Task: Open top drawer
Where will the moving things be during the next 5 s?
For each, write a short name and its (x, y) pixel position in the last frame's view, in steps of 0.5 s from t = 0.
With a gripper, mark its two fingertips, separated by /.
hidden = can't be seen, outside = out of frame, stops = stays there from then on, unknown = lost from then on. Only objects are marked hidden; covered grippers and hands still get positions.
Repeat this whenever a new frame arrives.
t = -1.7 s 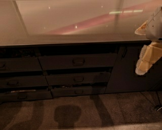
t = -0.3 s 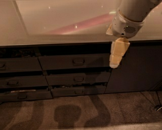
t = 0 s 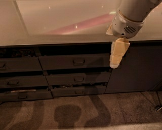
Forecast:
robot gripper: (107, 33)/(113, 67) (106, 39)/(115, 77) (107, 41)/(116, 80) (109, 48)/(117, 84) (112, 60)/(118, 90) (111, 64)/(118, 91) (112, 65)/(119, 94) (111, 66)/(119, 99) (110, 67)/(117, 99) (107, 66)/(113, 98) (105, 66)/(111, 98)

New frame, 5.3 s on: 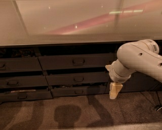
robot gripper: (106, 67)/(112, 98) (109, 61)/(114, 91) (112, 55)/(116, 84) (112, 53)/(116, 82) (111, 52)/(116, 81) (112, 48)/(116, 75) (113, 46)/(116, 71) (111, 50)/(115, 74) (111, 51)/(116, 75) (111, 51)/(116, 74) (111, 49)/(115, 72)

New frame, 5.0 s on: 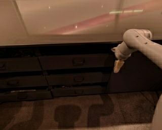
robot gripper: (111, 49)/(115, 72) (106, 49)/(112, 71) (102, 50)/(108, 71) (103, 51)/(109, 72) (104, 52)/(109, 72) (105, 53)/(108, 71) (105, 55)/(107, 65) (105, 56)/(106, 63) (105, 56)/(106, 63) (106, 56)/(106, 63) (107, 56)/(107, 62)

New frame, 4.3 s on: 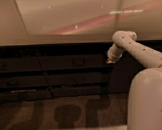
dark gray drawer: (78, 61) (78, 62) (78, 63) (78, 64) (78, 65) stops
robot gripper: (105, 56)/(106, 63) (106, 56)/(107, 62) (107, 56)/(108, 62) (109, 57)/(110, 62) (114, 59)/(115, 61) (114, 68)/(115, 71) (113, 73)/(114, 75) (113, 63)/(114, 72) (114, 56)/(117, 74) (114, 51)/(118, 77) (114, 49)/(117, 73)

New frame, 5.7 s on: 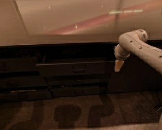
robot gripper: (114, 48)/(116, 71) (113, 52)/(116, 74) (113, 53)/(116, 75) (114, 54)/(116, 76) (114, 55)/(116, 76) (114, 55)/(115, 73) (114, 58)/(114, 68) (114, 58)/(114, 68) (114, 58)/(114, 68) (114, 59)/(114, 68) (115, 59)/(115, 68)

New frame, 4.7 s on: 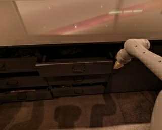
robot gripper: (114, 59)/(114, 68) (116, 59)/(115, 68) (116, 60)/(116, 69) (117, 60)/(116, 70) (116, 61)/(116, 70) (116, 61)/(116, 71) (116, 61)/(116, 71) (116, 62)/(116, 71) (116, 61)/(116, 70) (115, 58)/(115, 67) (115, 51)/(116, 67)

